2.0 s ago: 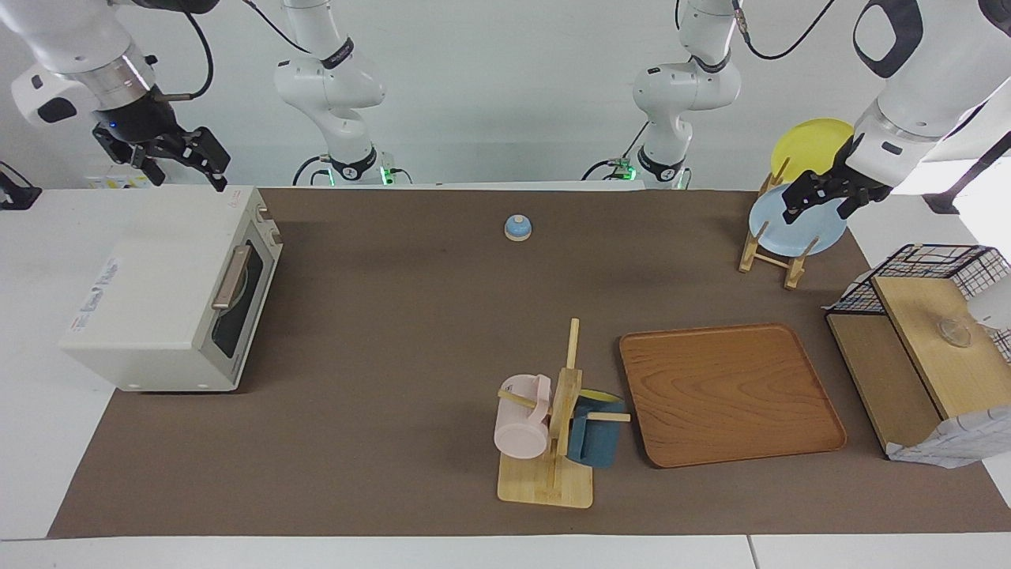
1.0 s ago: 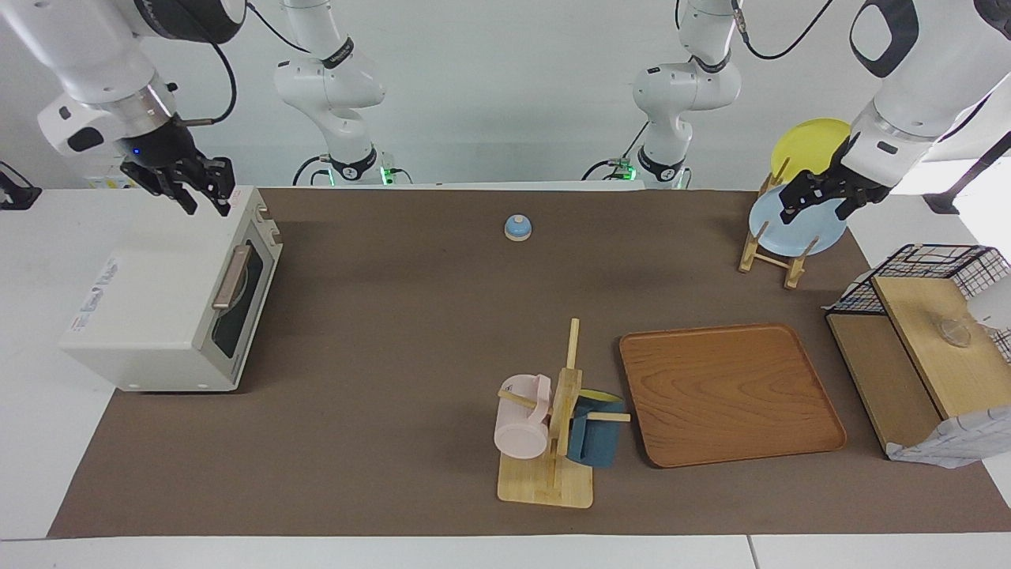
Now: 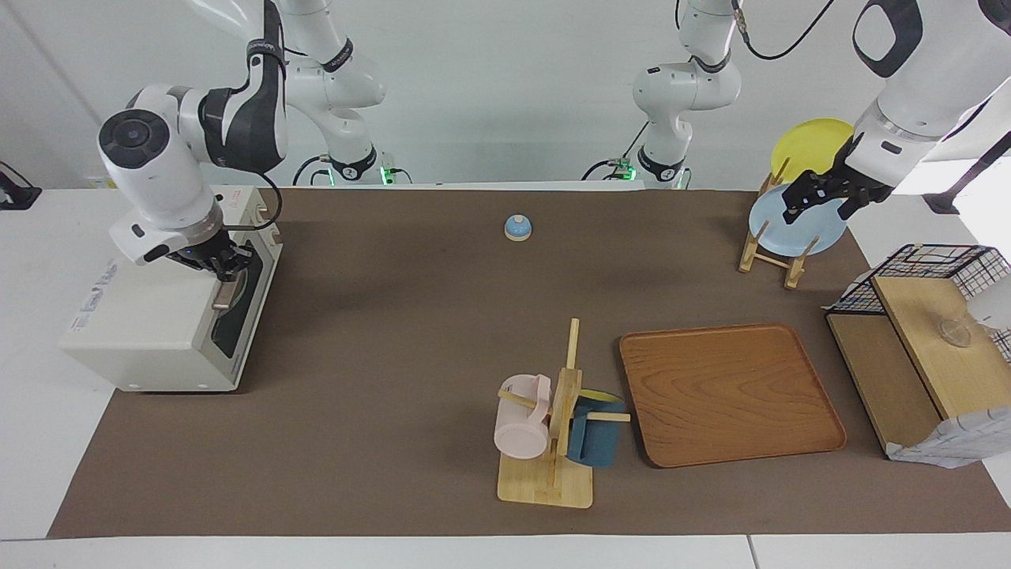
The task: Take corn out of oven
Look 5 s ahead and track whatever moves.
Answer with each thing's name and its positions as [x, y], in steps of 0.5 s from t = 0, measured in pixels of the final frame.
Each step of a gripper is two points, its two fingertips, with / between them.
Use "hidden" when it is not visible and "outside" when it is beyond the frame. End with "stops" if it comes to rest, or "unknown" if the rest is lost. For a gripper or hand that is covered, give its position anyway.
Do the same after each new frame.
oven door with glass window: [238, 299] [247, 300] [272, 307] [291, 321] stops
pale green plate: hidden [245, 296] [245, 296] [245, 296] [245, 296] [245, 296] [245, 296] [247, 297] [302, 296] [430, 286] [505, 291]
yellow corn cob: hidden hidden [242, 291] [242, 291] [242, 291] [242, 291] [242, 291] [245, 293] [296, 291] [415, 280] [497, 286]
robot's right gripper: [225, 277]/[225, 277] [248, 280]/[248, 280] [311, 311]/[312, 311] [336, 340]/[336, 340] [360, 345]/[360, 345] [308, 301]/[335, 305] [267, 296]/[295, 301] [277, 305]/[294, 308] [321, 298]/[324, 299] [481, 279]/[483, 280] [554, 303]/[556, 304]

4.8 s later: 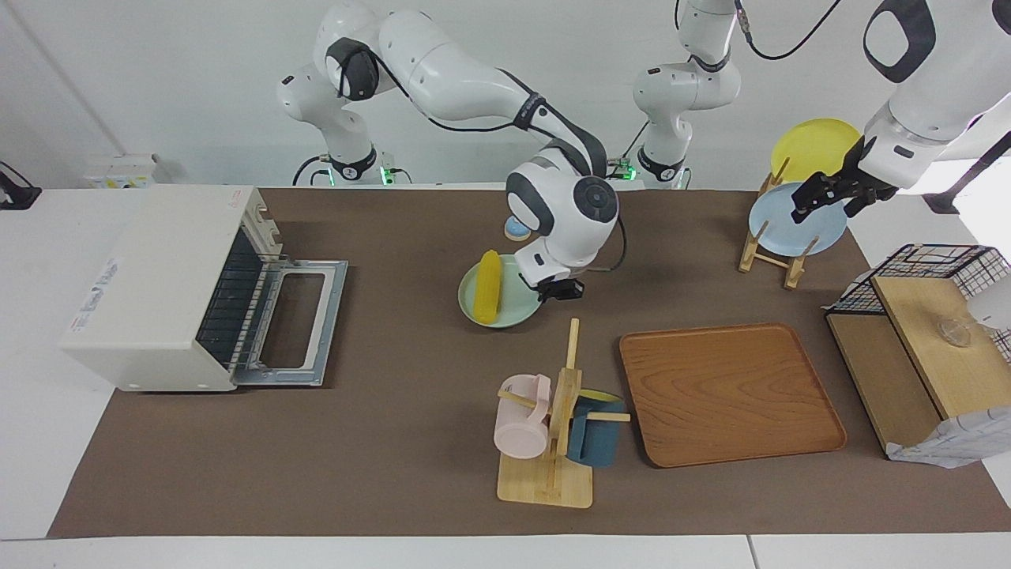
oven door with glass window: [292, 322] [292, 322] [292, 322] [292, 322] [292, 322] [285, 317] [269, 306] [240, 299] stops
pale green plate: [501, 291] [514, 291] stops
yellow corn cob: [488, 286] [515, 287] [531, 288] [531, 288] [531, 288] [531, 288] [531, 288] [539, 286] [630, 331] [678, 359] [678, 365]
robot's left gripper: [799, 219]/[848, 212] [804, 219]/[851, 211] [784, 224]/[831, 217] [683, 239]/[730, 232] [575, 282]/[615, 273] [540, 294]/[578, 286] [510, 296]/[545, 288] [525, 296]/[548, 291] [640, 345]/[665, 341] [661, 370]/[687, 365] [675, 341]/[721, 333]
robot's right gripper: [541, 300]/[542, 300] [559, 301]/[578, 308] [474, 280]/[520, 290] [356, 301]/[371, 303] [355, 321]/[356, 321] [338, 325]/[339, 325] [306, 303]/[306, 303] [232, 278]/[235, 278] [207, 213]/[243, 209] [174, 194]/[235, 192] [179, 193]/[241, 192]

